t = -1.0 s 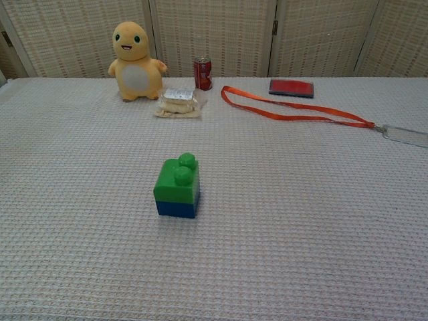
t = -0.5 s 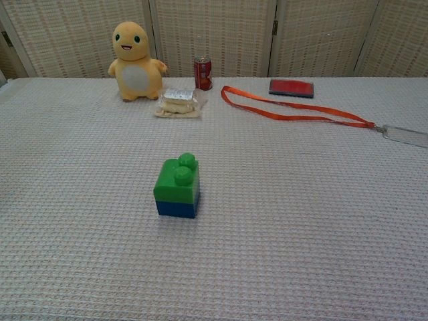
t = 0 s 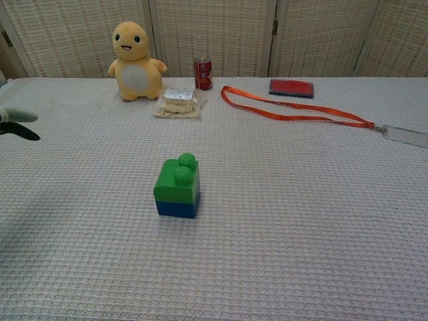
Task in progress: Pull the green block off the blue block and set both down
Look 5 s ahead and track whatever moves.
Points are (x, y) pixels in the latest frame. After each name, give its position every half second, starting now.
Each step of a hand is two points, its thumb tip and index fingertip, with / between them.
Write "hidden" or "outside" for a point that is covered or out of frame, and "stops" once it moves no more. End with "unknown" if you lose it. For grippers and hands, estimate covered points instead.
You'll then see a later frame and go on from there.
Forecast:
green toy block: (177, 181) (177, 181) (177, 181) (177, 181) (177, 180) (175, 173) (169, 157) (165, 134) (167, 123) (179, 122) (181, 117)
blue toy block: (179, 196) (179, 196) (179, 196) (179, 196) (179, 196) (178, 191) (174, 176) (172, 156) (175, 148) (185, 147) (187, 142)
left robot hand: (0, 211)/(38, 118) (91, 195)/(113, 115) (147, 191)/(157, 118) (172, 196)/(180, 127) (179, 197)/(186, 136) (180, 190)/(184, 141) (175, 174)/(176, 130) (171, 152)/(170, 104) (173, 138)/(167, 92) (183, 136)/(176, 90) (187, 132)/(179, 86)
right robot hand: outside outside outside outside outside outside outside (392, 162)/(353, 106) (324, 167)/(296, 118) (271, 148)/(251, 109) (259, 159)/(240, 119)

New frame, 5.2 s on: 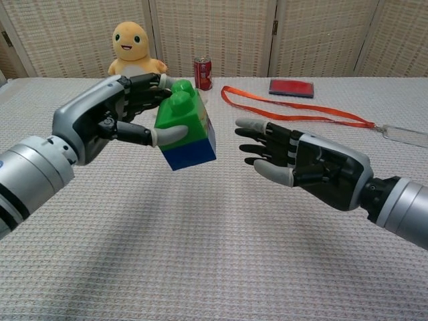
green toy block: (182, 116) (190, 118) (196, 122) (198, 122) (201, 116) (198, 107) (171, 127) (162, 168) (169, 188) (178, 194) (183, 200)
blue toy block: (188, 140) (196, 142) (201, 147) (204, 145) (208, 142) (220, 142) (256, 134) (307, 152) (331, 174) (312, 178) (285, 181)
left robot hand: (188, 130)/(181, 85) (196, 131)/(189, 87) (202, 136)/(195, 90) (205, 136)/(197, 89) (207, 130)/(199, 84) (206, 118)/(197, 74) (177, 143)/(176, 97) (168, 186)/(173, 142) (175, 204)/(183, 162) (178, 207)/(186, 150) (153, 199)/(168, 124)
right robot hand: (254, 163)/(235, 122) (239, 165)/(223, 125) (228, 165)/(216, 128) (224, 162)/(217, 128) (227, 159)/(221, 125) (238, 159)/(233, 126) (278, 150)/(261, 108) (329, 164)/(302, 125) (353, 184)/(322, 150) (362, 188)/(327, 148) (392, 177)/(353, 121)

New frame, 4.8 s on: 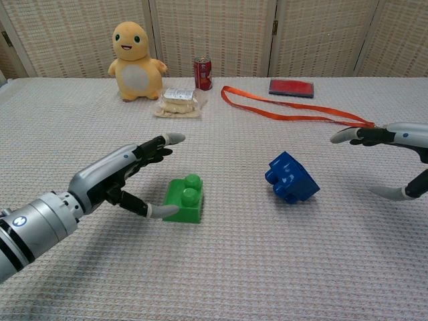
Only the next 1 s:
blue toy block: (292, 178) (275, 185) (276, 185)
left robot hand: (179, 209)/(185, 138) (114, 183)/(142, 104) outside
right robot hand: (368, 189)/(330, 140) (427, 159)/(388, 93) outside

